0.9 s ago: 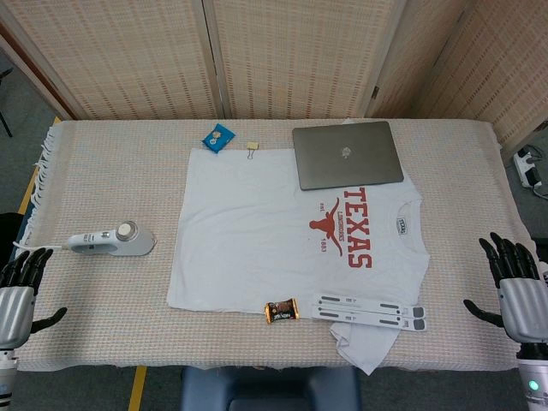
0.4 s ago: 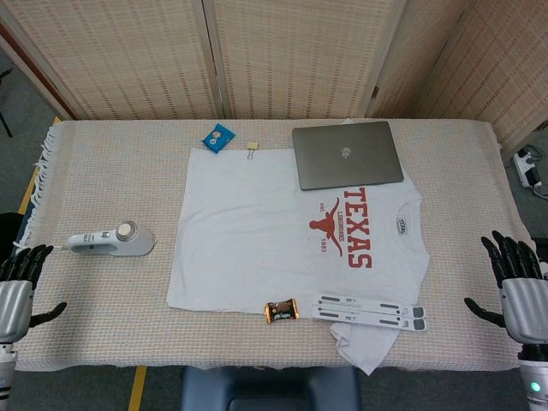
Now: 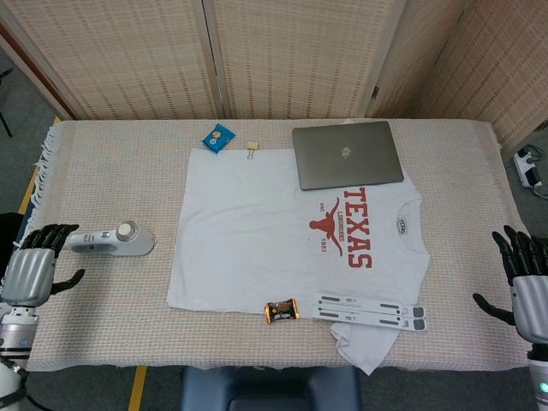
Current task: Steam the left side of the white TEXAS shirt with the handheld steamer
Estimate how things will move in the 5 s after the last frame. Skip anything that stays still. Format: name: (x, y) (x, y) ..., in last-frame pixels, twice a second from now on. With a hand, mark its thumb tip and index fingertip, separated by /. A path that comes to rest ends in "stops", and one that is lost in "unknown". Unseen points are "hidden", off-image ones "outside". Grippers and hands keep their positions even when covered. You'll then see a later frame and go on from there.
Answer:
white handheld steamer: (114, 241) (114, 241) (114, 241) (114, 241) (118, 237) (144, 236) (198, 234) (213, 223) (188, 214) (154, 211) (195, 237)
left robot hand: (83, 271)/(78, 226) (98, 252)/(96, 212) (96, 250)/(97, 217) (104, 247)/(103, 221) (110, 244)/(106, 226) (132, 241)/(130, 221) (187, 236)/(189, 215) (204, 227)/(203, 207) (181, 219)/(178, 200) (144, 218)/(140, 200) (184, 241)/(184, 221)
right robot hand: (474, 295)/(493, 232) (483, 288)/(505, 224) (483, 291)/(505, 228) (479, 292)/(499, 229) (456, 286)/(450, 242) (393, 273)/(373, 245) (364, 279)/(339, 257) (358, 286)/(334, 266) (356, 289)/(332, 268) (357, 290)/(333, 269) (360, 290)/(336, 270)

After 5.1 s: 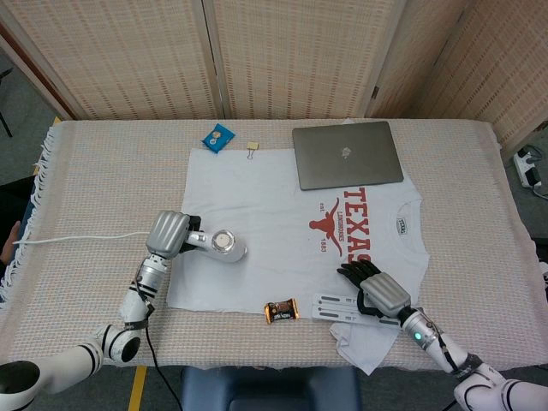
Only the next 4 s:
white handheld steamer: (206, 244) (196, 255) (154, 252) (168, 270) (170, 281) (141, 270) (133, 245) (129, 238) (128, 237)
left robot hand: (196, 247)/(197, 227) (187, 257)/(190, 239) (142, 258)/(143, 238) (157, 274)/(160, 254) (160, 285)/(164, 266) (130, 278)/(128, 258) (124, 253)/(120, 234) (125, 247)/(114, 202) (96, 262)/(76, 208)
right robot hand: (360, 290)/(337, 270) (362, 292)/(338, 271) (362, 291)/(338, 271) (362, 292)/(338, 271) (362, 291)/(338, 271) (360, 292)/(336, 272) (372, 286)/(348, 263) (385, 282)/(372, 247) (412, 289)/(416, 232)

